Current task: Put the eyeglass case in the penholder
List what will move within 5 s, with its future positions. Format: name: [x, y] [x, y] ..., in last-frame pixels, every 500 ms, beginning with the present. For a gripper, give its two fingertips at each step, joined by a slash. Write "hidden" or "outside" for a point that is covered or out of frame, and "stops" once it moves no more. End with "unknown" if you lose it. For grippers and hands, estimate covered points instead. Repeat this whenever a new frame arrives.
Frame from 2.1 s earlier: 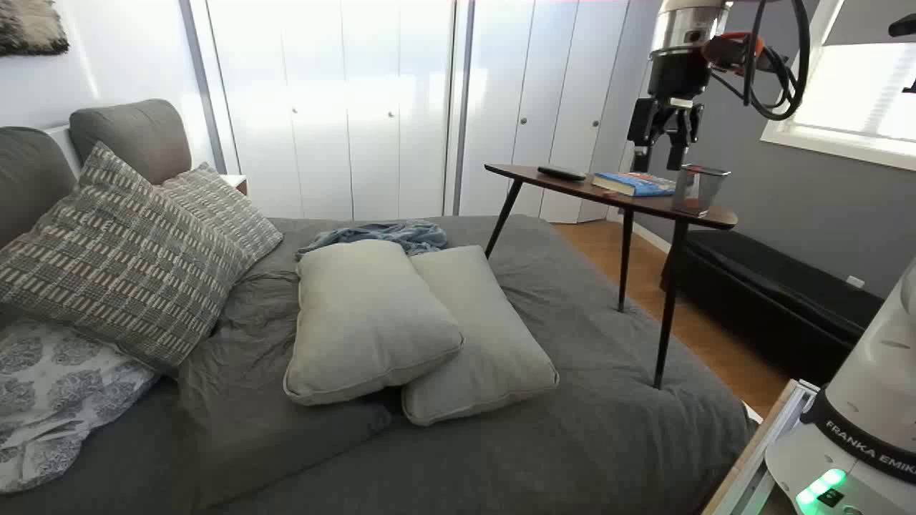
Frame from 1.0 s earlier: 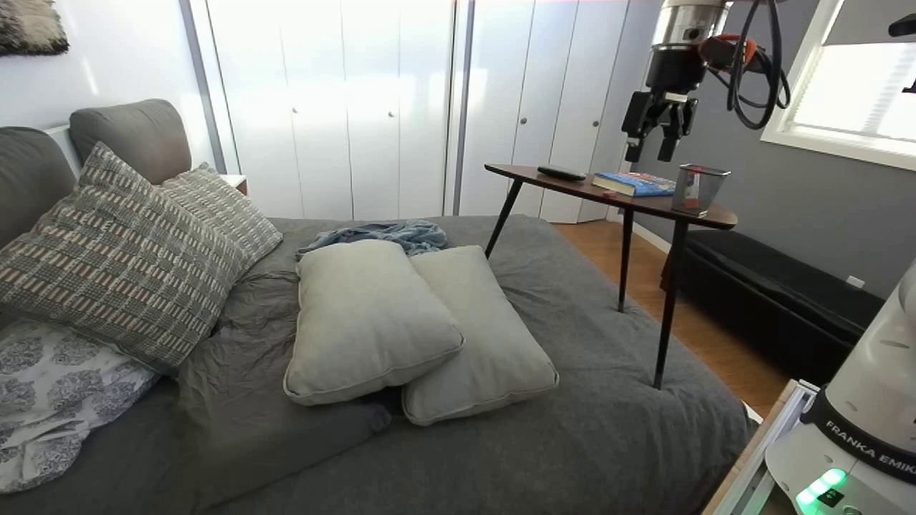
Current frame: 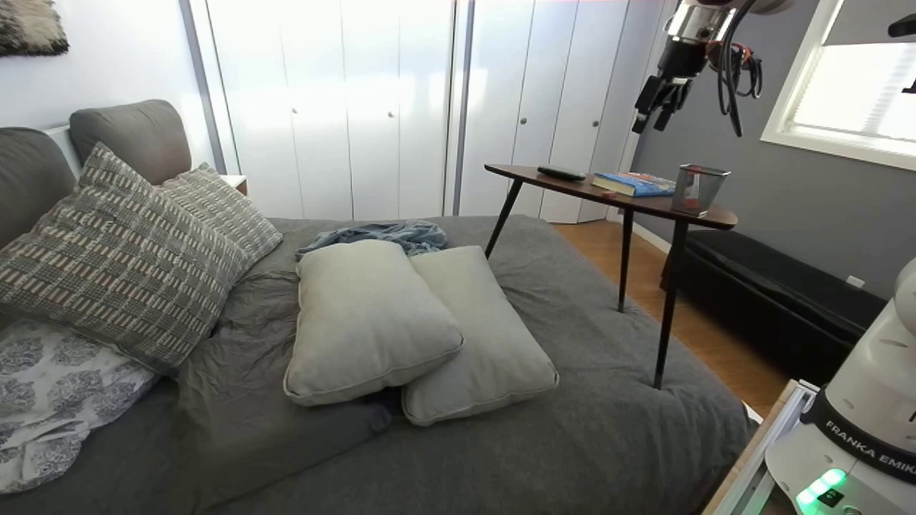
gripper: [659, 130]/[639, 132] [659, 129]/[638, 132] [652, 129]/[631, 133] [614, 119]/[592, 125] [591, 110]/[573, 119] [587, 116]/[570, 125] [587, 122]/[570, 129] [590, 149]/[574, 156] [589, 162]/[573, 168] [587, 164]/[571, 171] [585, 175]/[569, 181]

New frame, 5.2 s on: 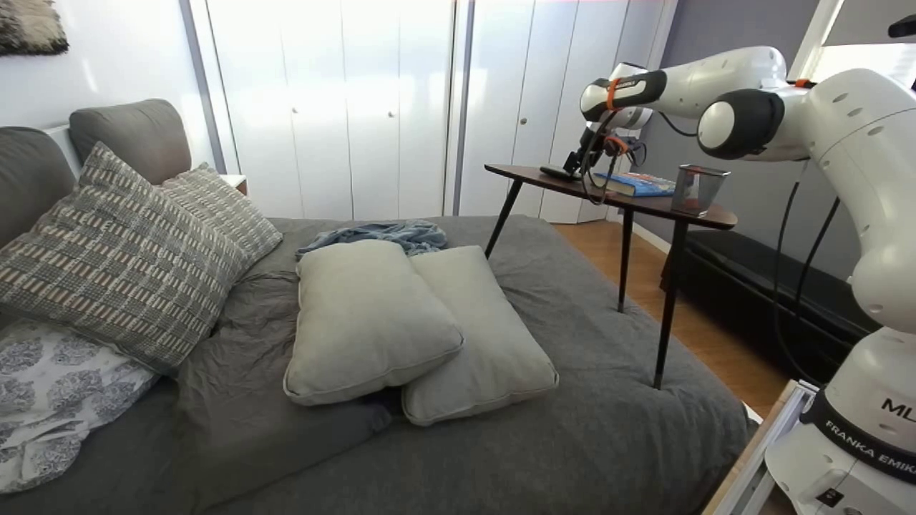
eyeglass case: [561, 173] [563, 169] [574, 132] [601, 117] [629, 102] [655, 105] [683, 108] [703, 105] [707, 110] stops
gripper: [581, 178]/[568, 182] [581, 175]/[570, 177] [595, 135]/[584, 138] [631, 104]/[625, 111] [658, 86]/[657, 96] [675, 96]/[677, 108] [709, 95]/[717, 110] [724, 82]/[739, 97] stops

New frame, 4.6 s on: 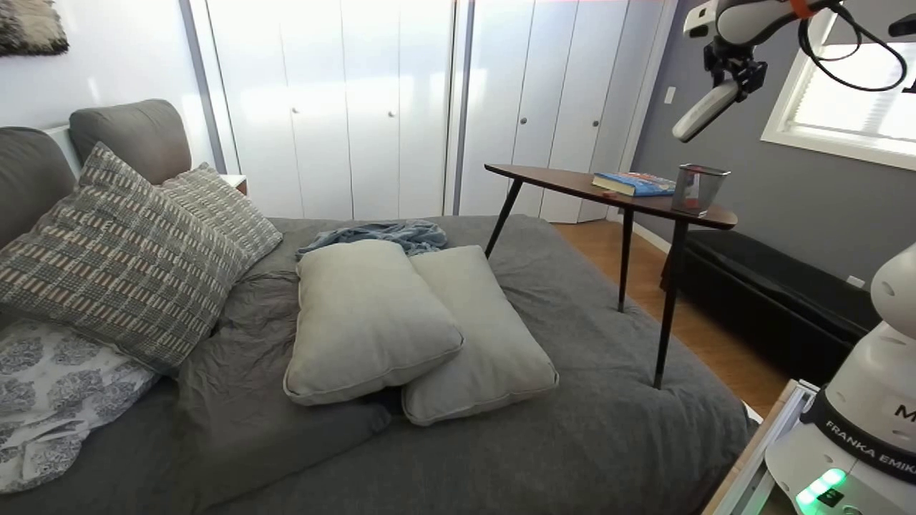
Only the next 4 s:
eyeglass case: [707, 110] [716, 109] [724, 109] [728, 117] [716, 135] [708, 148] [703, 164] [702, 178] [703, 182]
gripper: [720, 87]/[741, 99] [723, 84]/[746, 94] [726, 86]/[756, 89] [726, 93]/[757, 94] [716, 112]/[747, 114] [705, 120]/[734, 123] [702, 138]/[732, 140] [698, 156]/[726, 159] [705, 134]/[744, 138]

